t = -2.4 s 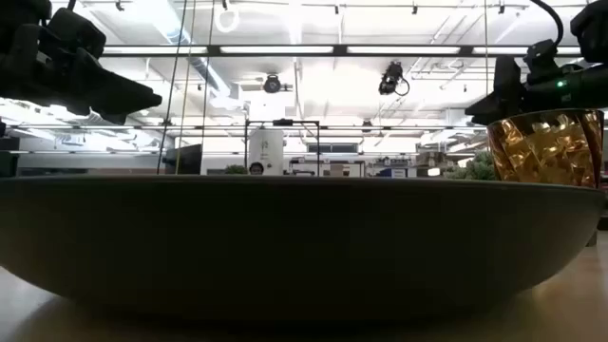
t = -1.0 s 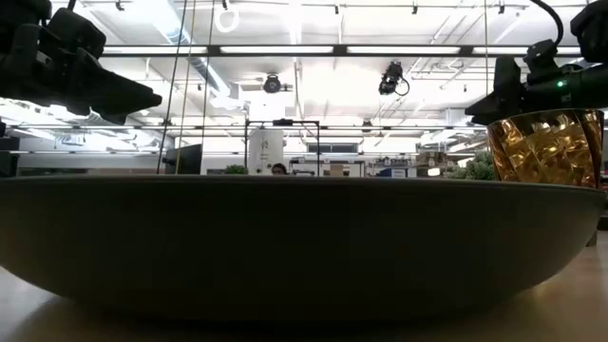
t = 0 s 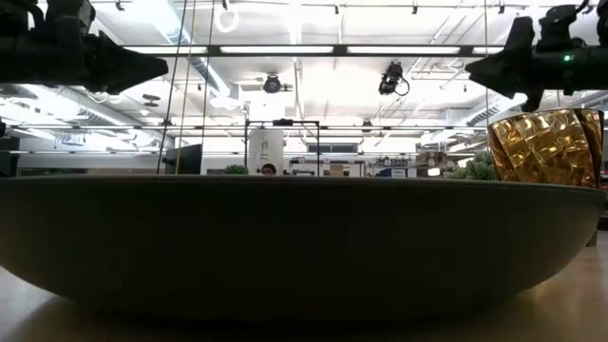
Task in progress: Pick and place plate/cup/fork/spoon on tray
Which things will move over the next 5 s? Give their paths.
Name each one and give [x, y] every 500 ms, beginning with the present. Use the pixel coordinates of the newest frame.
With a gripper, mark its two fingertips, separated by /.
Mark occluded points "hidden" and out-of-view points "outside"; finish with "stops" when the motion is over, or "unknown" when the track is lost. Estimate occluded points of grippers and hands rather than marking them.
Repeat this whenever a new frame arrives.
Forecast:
gold faceted cup: [543, 181] [543, 181] [543, 181] [543, 181] [543, 181] [543, 181] [543, 181] [543, 181] [531, 174] [500, 159] [469, 144]
robot's left gripper: [167, 71]/[166, 68] [166, 64]/[167, 61] [166, 68]/[169, 66] [165, 69]/[169, 67] [162, 60]/[166, 54] stops
robot's right gripper: [465, 70]/[469, 77] [456, 91]/[461, 98] [439, 95]/[441, 103] [432, 95]/[433, 102] [447, 83]/[443, 94] [485, 111]/[471, 125] [516, 130]/[497, 141] [523, 142]/[512, 148] [523, 145]/[523, 145] [521, 137]/[521, 137] [462, 103]/[462, 103]

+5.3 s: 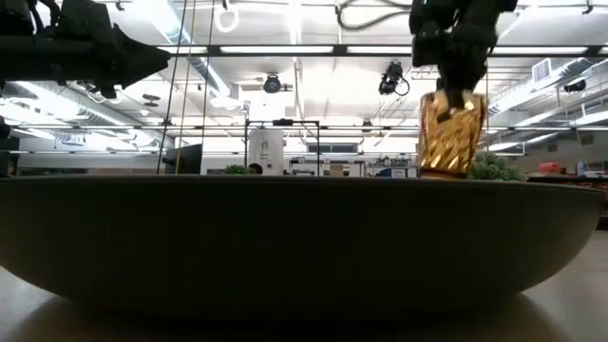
gold faceted cup: [450, 135] [433, 167] [427, 185] stops
robot's right gripper: [444, 119]/[444, 119] [426, 156]/[426, 156] [428, 172]/[428, 173] [429, 173]/[431, 174] [429, 165]/[434, 168] [414, 134]/[420, 138] [362, 123]/[362, 130] [343, 125]/[341, 136] [362, 139]/[358, 155] [424, 190]/[419, 206] [442, 207]/[439, 224]

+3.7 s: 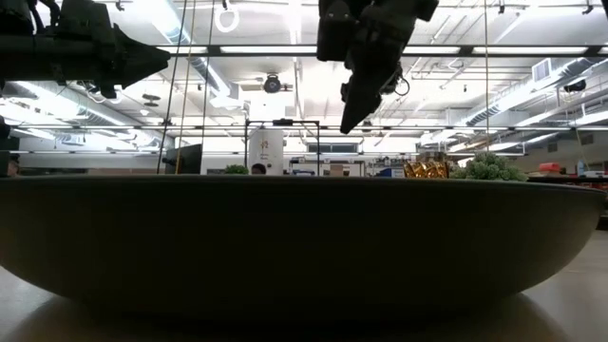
dark round plate: [291, 245] [291, 245] [291, 245] [286, 246] [282, 247] [282, 247] [282, 247] [282, 247] [285, 241] [288, 233] [303, 241]
robot's right gripper: [350, 116]/[346, 130] [383, 154]/[379, 170] [439, 207]/[434, 224] [445, 201]/[444, 220] [424, 175]/[430, 206] [392, 171]/[407, 198] [391, 157]/[410, 184] [386, 166]/[407, 183] [374, 173]/[395, 192] [388, 196]/[406, 211] [398, 215]/[415, 228]

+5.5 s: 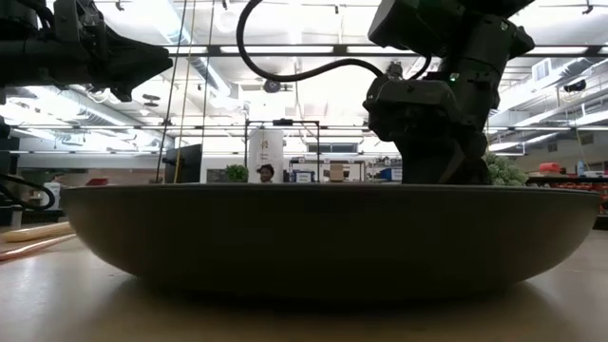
dark round plate: [330, 239] [362, 236] [370, 214] [379, 193] [388, 172] [385, 179] [383, 185] [381, 192] [391, 197] [400, 204] [401, 209]
robot's right gripper: [407, 222]/[419, 230] [410, 225]/[411, 226] [409, 203]/[409, 203] [397, 168]/[397, 169] [380, 157]/[380, 157] [353, 165]/[353, 165] [345, 175]/[345, 175] [347, 177]/[347, 177] [348, 186]/[347, 186] [350, 198]/[347, 198] [342, 195]/[336, 195]

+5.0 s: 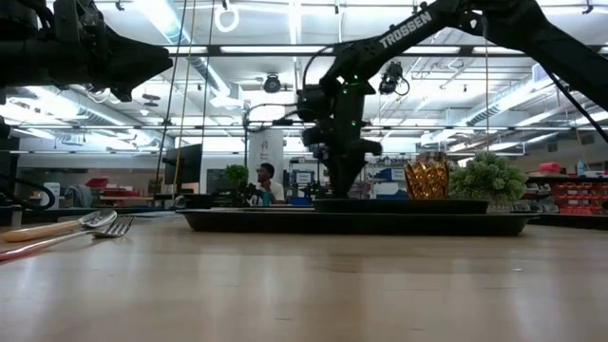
robot's left gripper: [172, 64]/[168, 56] [172, 64]/[168, 56] [172, 65]/[168, 53] [172, 68]/[168, 51] [172, 80]/[169, 66] [172, 119]/[172, 104] [172, 125]/[175, 108] [142, 135]/[151, 117] [85, 171]/[105, 164] [76, 203]/[103, 207] [69, 239]/[97, 243]
robot's right gripper: [342, 195]/[336, 195] [294, 174]/[295, 171] [247, 162]/[251, 160] [236, 149]/[244, 146] [280, 175]/[285, 169] [303, 160]/[308, 152] [320, 135]/[325, 129] [325, 142]/[326, 136] [325, 137]/[326, 132] stops

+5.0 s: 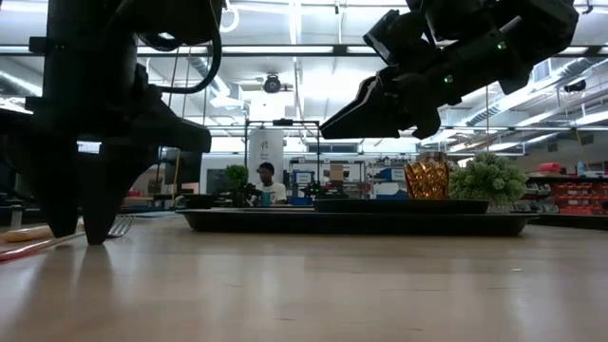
red-handled fork: [61, 239] [77, 238] [88, 201] [193, 177] [256, 191] hidden hidden hidden hidden hidden hidden
robot's left gripper: [69, 239]/[97, 243] [77, 249]/[80, 249] [89, 210]/[92, 210] [210, 164]/[212, 164] [266, 176]/[268, 175] [274, 213]/[277, 213] [263, 199]/[279, 197] [198, 161]/[210, 162] [149, 188]/[149, 188] [85, 199]/[107, 200] [60, 233]/[86, 232]
robot's right gripper: [323, 134]/[322, 131] [324, 133]/[322, 130] [323, 133]/[322, 130] [324, 123]/[323, 120] [345, 111]/[345, 110] [367, 103]/[365, 105] [370, 102]/[367, 104] [368, 103]/[366, 105] [366, 98]/[365, 102] [367, 101]/[366, 105] [368, 96]/[366, 101]

